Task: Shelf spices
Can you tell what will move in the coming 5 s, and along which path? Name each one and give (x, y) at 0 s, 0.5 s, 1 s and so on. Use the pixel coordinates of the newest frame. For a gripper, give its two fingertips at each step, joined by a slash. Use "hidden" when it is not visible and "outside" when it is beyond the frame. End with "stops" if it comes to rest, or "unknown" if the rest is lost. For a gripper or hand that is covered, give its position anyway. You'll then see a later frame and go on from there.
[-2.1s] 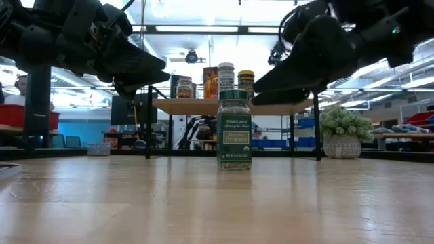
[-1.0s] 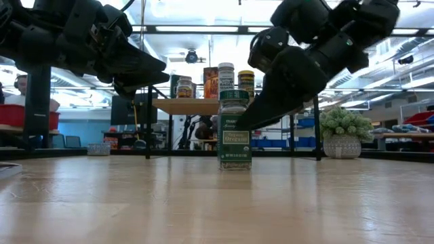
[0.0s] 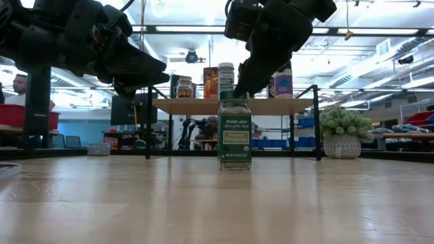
robot's right gripper: (238, 95)/(232, 105) (231, 94)/(227, 105) (230, 104)/(226, 114) (229, 106)/(227, 113) (231, 105)/(229, 112) (244, 57)/(242, 67) (246, 56)/(246, 67) (242, 77)/(238, 92) (238, 101)/(227, 109) (234, 108)/(225, 114) (233, 110)/(227, 114)

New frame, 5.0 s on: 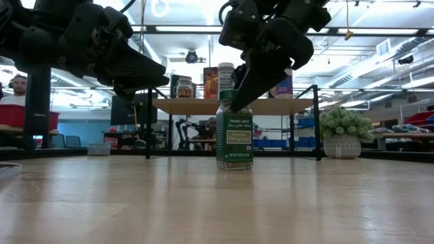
green oregano jar: (235, 129) (235, 129) (235, 128) (242, 87) (251, 59) (254, 51) (253, 67) (253, 76) (253, 76) (253, 80) (253, 81)
robot's right gripper: (233, 110)/(227, 114) (233, 110)/(227, 114) (234, 107)/(228, 112) (238, 66)/(234, 73) (255, 49)/(254, 56) (252, 38)/(252, 44) (249, 62)/(250, 67) stops

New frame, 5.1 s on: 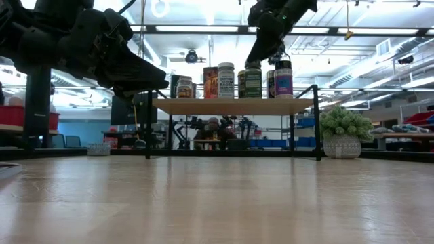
robot's left gripper: (168, 84)/(165, 76) (168, 84)/(165, 76) (168, 84)/(165, 76) (168, 84)/(165, 76) (168, 83)/(166, 75) (156, 76)/(153, 69) (130, 62)/(125, 53) (117, 54)/(110, 45) (116, 61)/(110, 52) stops
robot's right gripper: (247, 61)/(248, 66) (247, 61)/(248, 66) (250, 43)/(251, 48) (267, 20)/(266, 23) (282, 64)/(282, 65) (295, 85)/(295, 86) (290, 61)/(290, 62) (314, 57)/(313, 59) (318, 59)/(318, 60) (336, 63)/(335, 64) (345, 59)/(344, 59)

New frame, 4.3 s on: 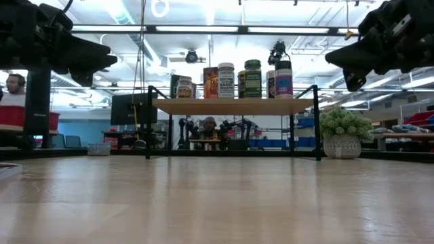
robot's right gripper: (325, 58)/(324, 59) (343, 56)/(342, 57) (341, 61)/(340, 62) (343, 85)/(342, 85) (347, 123)/(346, 123) stops

